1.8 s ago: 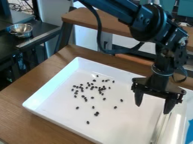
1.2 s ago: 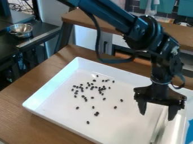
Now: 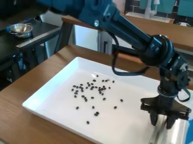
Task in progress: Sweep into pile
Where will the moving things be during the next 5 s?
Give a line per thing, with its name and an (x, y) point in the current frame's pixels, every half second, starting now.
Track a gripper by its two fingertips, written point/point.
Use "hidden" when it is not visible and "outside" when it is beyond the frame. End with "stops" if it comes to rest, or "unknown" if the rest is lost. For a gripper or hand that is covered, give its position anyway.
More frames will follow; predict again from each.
silver metal bar: (159, 128) (152, 123) (139, 118) (118, 112) (97, 107) (75, 100) (52, 92) (93, 94) (117, 96) (116, 95) (116, 94)
black beans: (93, 93) (93, 93) (92, 93) (91, 93) (90, 93) (84, 91) (78, 90) stops
black robot gripper: (154, 125)/(168, 129) (146, 120)/(160, 123) (134, 114)/(146, 117) (113, 108)/(124, 111) (93, 102)/(103, 105) (70, 96)/(81, 99) (48, 90)/(58, 93) (88, 90)/(98, 93) (112, 93)/(123, 95) (111, 92)/(122, 95) (111, 92)/(122, 94)

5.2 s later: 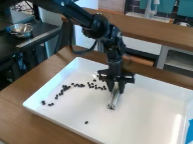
silver metal bar: (116, 94) (104, 89) (96, 85) (91, 83) (87, 85) (78, 87) (74, 87) (77, 86) (98, 84) (105, 100) (99, 110)
black beans: (78, 90) (76, 90) (74, 89) (72, 88) (68, 90) (63, 92) (59, 93) stops
black robot gripper: (111, 92)/(122, 94) (100, 87)/(110, 89) (92, 84)/(102, 84) (87, 82)/(97, 82) (82, 84)/(92, 83) (74, 85)/(84, 85) (69, 85)/(80, 86) (72, 83)/(83, 85) (93, 82)/(106, 84) (100, 98)/(112, 101) (95, 107)/(106, 110)

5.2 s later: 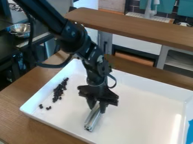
silver metal bar: (96, 114) (86, 110) (66, 103) (77, 92) (94, 92) (102, 110) (98, 119) (90, 119) (76, 113) (55, 105) (74, 99)
black robot gripper: (92, 109)/(103, 113) (82, 105)/(92, 109) (63, 99)/(73, 102) (73, 89)/(83, 91) (90, 90)/(101, 92) (98, 107)/(110, 109) (94, 115)/(106, 118) (86, 114)/(98, 118) (72, 109)/(83, 112) (52, 100)/(63, 104) (71, 95)/(82, 98)

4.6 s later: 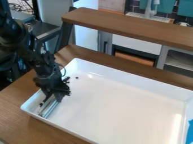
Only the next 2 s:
silver metal bar: (51, 103) (80, 98) (118, 101) (153, 117) (158, 127)
black robot gripper: (49, 99)/(59, 102) (76, 94)/(87, 98) (113, 98)/(125, 101) (147, 113)/(160, 117) (150, 118)/(166, 123)

